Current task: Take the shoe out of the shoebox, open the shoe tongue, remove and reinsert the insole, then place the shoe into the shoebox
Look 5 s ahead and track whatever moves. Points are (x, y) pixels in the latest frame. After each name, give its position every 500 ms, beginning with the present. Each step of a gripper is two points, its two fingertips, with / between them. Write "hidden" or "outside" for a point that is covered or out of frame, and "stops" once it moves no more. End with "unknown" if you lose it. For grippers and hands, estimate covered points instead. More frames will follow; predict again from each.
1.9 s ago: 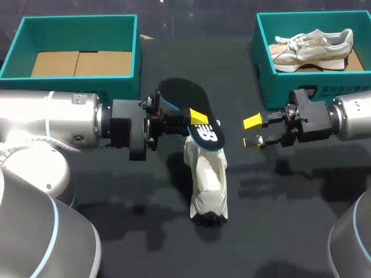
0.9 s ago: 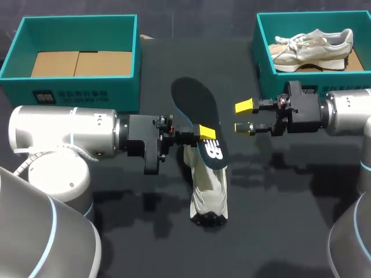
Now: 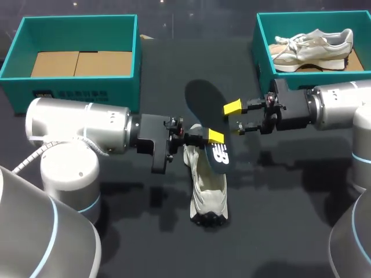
black insole with white logo: (210, 125) (215, 126) (218, 126) (220, 123) (221, 127) (225, 136) (224, 139) stops
robot's left gripper: (223, 141)/(222, 142) (228, 141)/(227, 142) (231, 143)/(230, 144) (232, 144)/(231, 145) (232, 140)/(229, 146) (208, 127)/(195, 147) (181, 114)/(167, 135) (177, 94)/(158, 117) (194, 71)/(164, 93) (208, 68)/(170, 82) (228, 69)/(187, 73)
robot's right gripper: (223, 112)/(223, 127) (219, 117)/(219, 126) (217, 119)/(217, 124) (217, 122)/(217, 123) (218, 124)/(218, 125) (222, 138)/(222, 139) stops

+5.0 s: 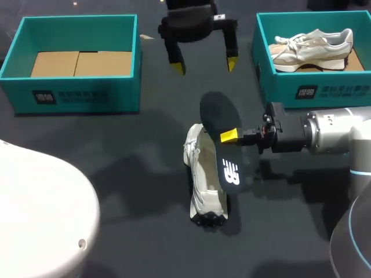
black insole with white logo: (223, 141) (223, 141) (223, 141) (223, 141) (223, 141) (223, 141) (223, 141) (223, 140) (224, 137) (223, 130) (221, 125)
robot's left gripper: (228, 69)/(187, 73) (235, 77)/(195, 73) (237, 82)/(200, 73) (238, 75)/(199, 70) (213, 72)/(173, 75) (197, 76)/(158, 86) (187, 85)/(152, 100) (178, 84)/(152, 108) (175, 85)/(160, 113) (184, 87)/(177, 113) (185, 89)/(180, 115)
robot's right gripper: (220, 139)/(220, 140) (220, 139)/(220, 140) (220, 139)/(220, 140) (220, 139)/(220, 140) (220, 139)/(220, 140) (220, 139)/(220, 140) (220, 139)/(220, 140) (220, 139)/(220, 140) (221, 134)/(221, 135) (218, 124)/(218, 125) (218, 121)/(218, 123)

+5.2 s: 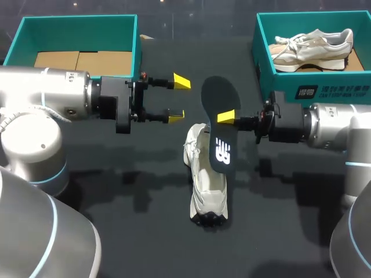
black insole with white logo: (221, 124) (219, 122) (216, 121) (214, 122) (212, 122) (209, 123) (205, 125) (197, 134) (188, 155) (181, 157) (190, 155)
robot's left gripper: (190, 87)/(184, 113) (201, 98)/(198, 111) (212, 98)/(209, 109) (217, 102)/(215, 109) (217, 104)/(216, 107) (217, 106)/(216, 107) (212, 107)/(211, 108) (201, 117)/(201, 119) (191, 135)/(191, 137) (186, 139)/(185, 141) (196, 142)/(195, 145)
robot's right gripper: (217, 119)/(217, 120) (216, 118)/(215, 119) (210, 116)/(210, 118) (208, 115)/(208, 117) (207, 115)/(207, 116) (208, 114)/(207, 119) (228, 107)/(224, 126) (240, 109)/(235, 128) (245, 121)/(244, 131) (243, 128)/(243, 133) (253, 143)/(254, 142)

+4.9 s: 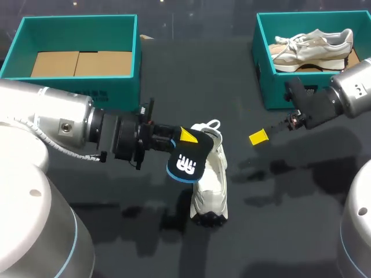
black insole with white logo: (190, 155) (192, 154) (201, 169) (201, 171) (203, 166) (206, 165) (209, 166) (209, 168) (210, 170) (211, 172) (213, 174)
robot's left gripper: (196, 143)/(195, 146) (199, 145)/(198, 148) (204, 166)/(203, 168) (204, 171)/(204, 173) (206, 168)/(206, 171) (211, 167)/(210, 170) (212, 169)/(212, 172) (213, 170)/(212, 172) (214, 171)/(214, 173) (217, 172)/(217, 174) (220, 175)/(219, 178)
robot's right gripper: (251, 142)/(252, 141) (255, 149)/(258, 145) (254, 176)/(257, 166) (253, 180)/(257, 165) (246, 183)/(252, 165) (247, 190)/(250, 165) (243, 193)/(246, 167) (237, 195)/(239, 169) (232, 198)/(234, 172) stops

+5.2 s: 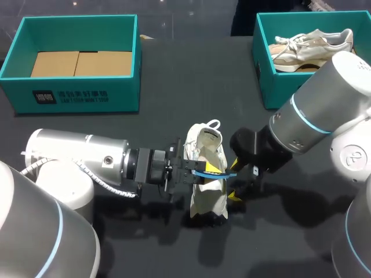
black insole with white logo: (214, 175) (214, 174) (212, 174) (209, 175) (207, 177) (209, 176) (210, 176) (209, 176) (208, 175) (208, 172) (208, 170)
robot's left gripper: (220, 175)/(220, 178) (220, 175)/(220, 177) (218, 173)/(218, 176) (214, 178)/(213, 180) (211, 175)/(211, 177) (211, 175)/(211, 177) (213, 174)/(213, 176) (212, 169)/(212, 177) (215, 168)/(215, 178) (217, 174)/(217, 176) (214, 174)/(214, 176)

